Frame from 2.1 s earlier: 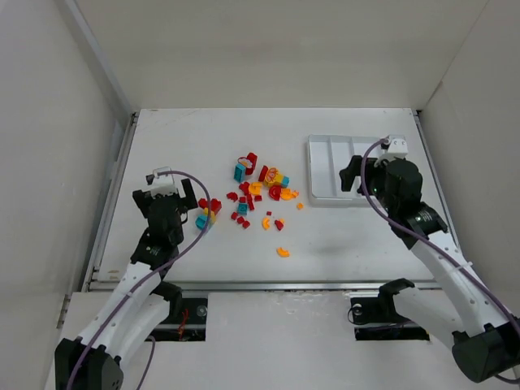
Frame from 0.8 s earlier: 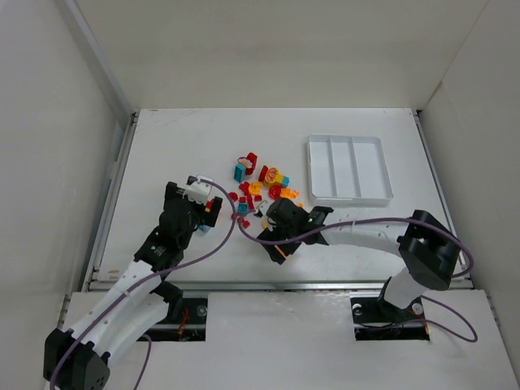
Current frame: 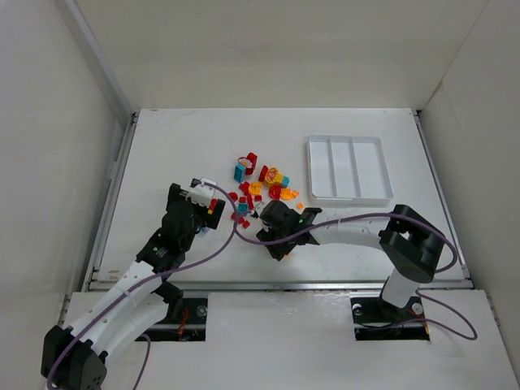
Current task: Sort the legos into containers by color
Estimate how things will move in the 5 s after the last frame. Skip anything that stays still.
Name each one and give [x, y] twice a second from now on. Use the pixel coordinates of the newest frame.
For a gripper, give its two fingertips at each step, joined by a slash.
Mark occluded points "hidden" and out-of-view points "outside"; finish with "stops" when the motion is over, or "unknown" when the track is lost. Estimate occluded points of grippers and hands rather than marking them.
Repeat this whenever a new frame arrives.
orange curved lego: [285, 254] [285, 255] [317, 225] [356, 187] [370, 179] [372, 181] [372, 181] hidden [372, 181] stops
robot's left gripper: [185, 193]/[215, 204] [184, 193]/[214, 204] [179, 191]/[210, 200] [168, 191]/[200, 196] [163, 193]/[195, 198] [164, 193]/[196, 198] stops
robot's right gripper: [272, 256]/[280, 248] [277, 255]/[280, 252] [278, 244]/[281, 242] [357, 163]/[361, 164] [367, 175]/[377, 177] [326, 164]/[342, 162] [288, 201]/[300, 197] [286, 209]/[294, 205] [289, 209]/[299, 206] [295, 212]/[302, 209] [295, 211]/[300, 210]

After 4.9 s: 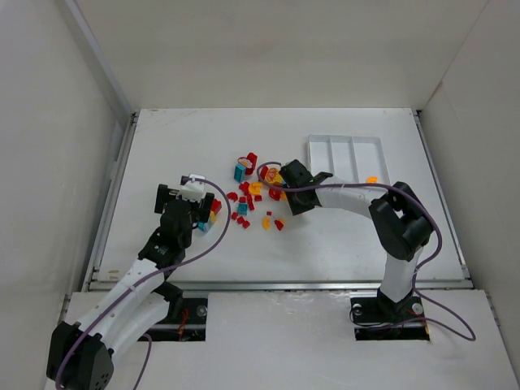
tiny orange lego: [301, 212] hidden hidden [359, 171] hidden hidden hidden hidden hidden hidden hidden
small round orange lego: hidden [295, 193] [295, 193] [295, 193] [295, 193] [295, 193] hidden [296, 195] [297, 194] [297, 194] [310, 190]
robot's left gripper: [168, 193]/[199, 199] [168, 192]/[199, 198] [198, 192]/[221, 212] [264, 204]/[252, 226] [260, 213]/[250, 236] [243, 219]/[244, 245] [234, 218]/[241, 243] stops
robot's right gripper: [295, 211]/[300, 210] [304, 193]/[309, 192] [376, 168]/[381, 171] [366, 168]/[381, 174] [303, 179]/[318, 175] [286, 191]/[292, 188] [292, 194]/[298, 190] [292, 192]/[298, 189] [293, 193]/[298, 190] [293, 196]/[296, 194] [300, 185]/[304, 184]

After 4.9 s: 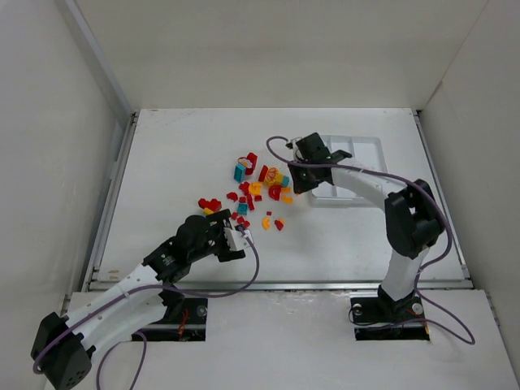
small round orange lego: [298, 193] [371, 172] [378, 172] hidden [372, 169] stops
orange curved lego: [266, 223] [266, 223] [266, 223] [266, 223] [266, 223] [266, 223] hidden [266, 226] [283, 211] [331, 171] [370, 157]
robot's left gripper: [231, 217]/[240, 241] [231, 216]/[240, 241] [230, 215]/[239, 241] [230, 214]/[239, 240] [227, 212]/[238, 237] [227, 212]/[238, 237] [218, 210]/[233, 233] [217, 209]/[232, 232] [217, 208]/[233, 231] [216, 207]/[232, 230] [213, 203]/[230, 225]
robot's right gripper: [297, 190]/[300, 189] [382, 157]/[386, 158] [379, 168]/[384, 170] [344, 168]/[360, 169] [275, 231]/[285, 223] [265, 217]/[274, 212] [262, 225]/[270, 220] [257, 226]/[262, 223] [259, 224]/[262, 222] [306, 161]/[310, 161] [369, 152]/[373, 153]

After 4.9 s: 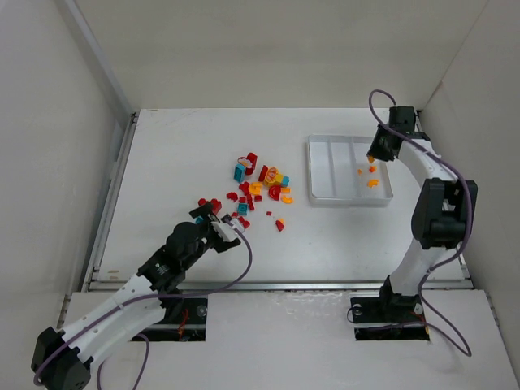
orange curved lego: [287, 199] [287, 199] [287, 199] [287, 199] [287, 200] [290, 203] [304, 186] [342, 172] [370, 174] [382, 176] [383, 176]
robot's left gripper: [214, 204]/[231, 226] [212, 204]/[228, 226] [211, 203]/[228, 225] [211, 203]/[229, 225] [211, 203]/[229, 225] [211, 203]/[229, 225] [211, 203]/[229, 225] [230, 206]/[242, 231] [284, 173]/[288, 193] [300, 182]/[298, 193] [297, 188]/[294, 198]
robot's right gripper: [368, 154]/[371, 155] [363, 153]/[373, 156] [347, 153]/[365, 155] [278, 192]/[294, 185] [281, 199]/[295, 192] [286, 202]/[289, 200] [287, 196]/[290, 195] [356, 158]/[359, 159] [361, 159]/[372, 163] [359, 162]/[377, 168] [360, 158]/[378, 164]

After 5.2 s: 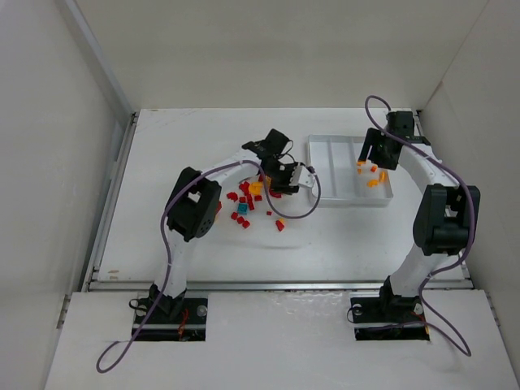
flat orange lego brick: hidden hidden hidden hidden hidden [310, 119] [330, 127] [331, 133] [329, 139] [327, 141] hidden
robot's left gripper: [296, 184]/[293, 194] [291, 186]/[287, 195] [292, 188]/[290, 190] [293, 188]/[291, 190] [298, 188]/[297, 191] [308, 124]/[309, 128] [331, 123]/[332, 127] [331, 130]/[331, 134] [329, 137]/[330, 141] [327, 134]/[327, 154] [295, 134]/[307, 166]
robot's right gripper: [360, 159]/[378, 165] [360, 160]/[378, 166] [360, 161]/[378, 166] [363, 156]/[382, 161] [362, 156]/[381, 161] [345, 149]/[361, 144] [318, 160]/[325, 140] [323, 150]/[327, 134] [317, 146]/[319, 140] [317, 147]/[319, 142] [338, 127]/[342, 125]

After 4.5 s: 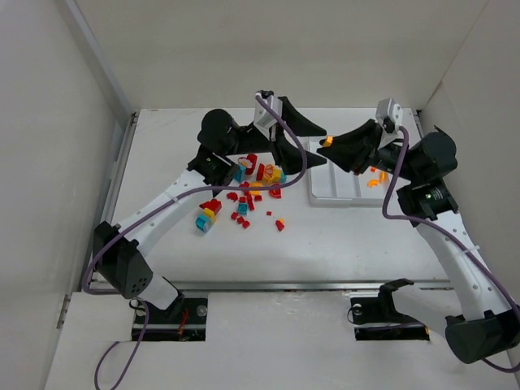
flat orange lego brick: [327, 141] hidden hidden [366, 167] hidden hidden hidden hidden [363, 167] [363, 167] hidden
red arch lego: [275, 191] [275, 191] [275, 191] [275, 191] [275, 191] [275, 191] [275, 191] [275, 192] [276, 192] [279, 190] [297, 180]
robot's left gripper: [326, 132]/[327, 158] [290, 134]/[305, 165] [233, 152]/[257, 174] [214, 161]/[240, 181] [202, 170]/[230, 184] [190, 167]/[219, 174] [199, 146]/[228, 156] [200, 168]/[228, 179] [197, 165]/[227, 175] [196, 164]/[225, 174] [202, 168]/[230, 180]
robot's right gripper: [317, 147]/[319, 142] [341, 125]/[345, 123] [368, 166]/[372, 167] [370, 162]/[383, 163] [267, 160]/[284, 148] [266, 173]/[280, 161] [268, 182]/[280, 171] [258, 183]/[275, 176] [266, 191]/[285, 186] [271, 192]/[281, 189] [300, 160]/[311, 159]

